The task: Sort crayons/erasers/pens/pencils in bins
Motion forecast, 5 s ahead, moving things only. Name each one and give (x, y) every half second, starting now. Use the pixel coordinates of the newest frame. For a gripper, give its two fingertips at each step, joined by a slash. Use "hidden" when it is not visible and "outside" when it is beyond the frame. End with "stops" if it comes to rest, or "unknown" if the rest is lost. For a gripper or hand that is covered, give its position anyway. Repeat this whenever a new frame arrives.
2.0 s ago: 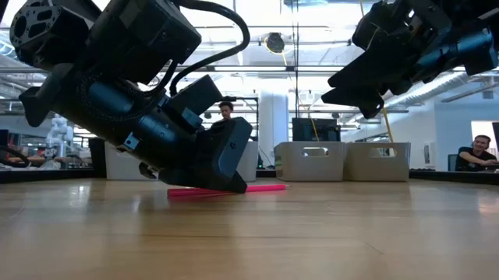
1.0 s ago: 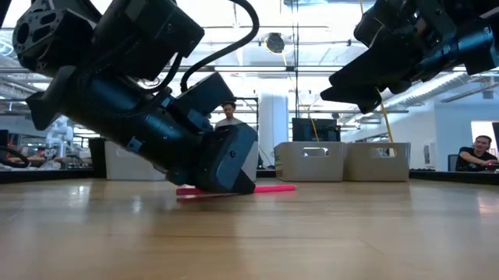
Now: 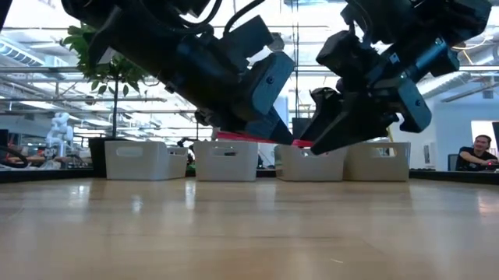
pink pen: (279, 141) (281, 141) (293, 142) (311, 141) (314, 137) (316, 135) hidden hidden hidden hidden hidden
robot's left gripper: (289, 140)/(291, 140) (291, 140)/(294, 140) (292, 135)/(300, 135) (240, 26)/(255, 7) outside (171, 2)/outside (183, 5)/outside (189, 7)/outside (189, 7)/outside (191, 4)/outside (167, 26)/(164, 8)
robot's right gripper: (311, 153)/(299, 148) (309, 153)/(305, 151) (310, 154)/(309, 153) (345, 125)/(344, 125) (335, 115)/(335, 115) (309, 146)/(310, 146) (299, 142)/(309, 143) (284, 43)/(287, 47) outside outside (398, 9)/(394, 14)

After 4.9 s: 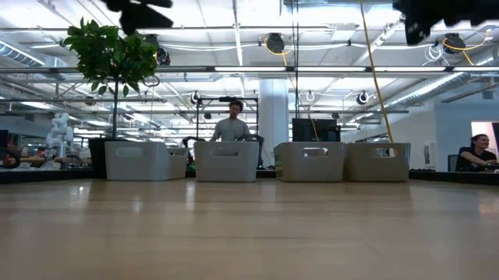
robot's left gripper: (175, 24)/(173, 5) (134, 37)/(126, 19) (126, 50)/(118, 35) (112, 47)/(103, 33) (117, 34)/(98, 13) (114, 32)/(89, 11) (121, 69)/(102, 54) stops
robot's right gripper: outside/(393, 1) outside outside (415, 7)/(409, 13) outside/(411, 2) (415, 5)/(409, 10) (409, 38)/(403, 42) (407, 66)/(402, 69) stops

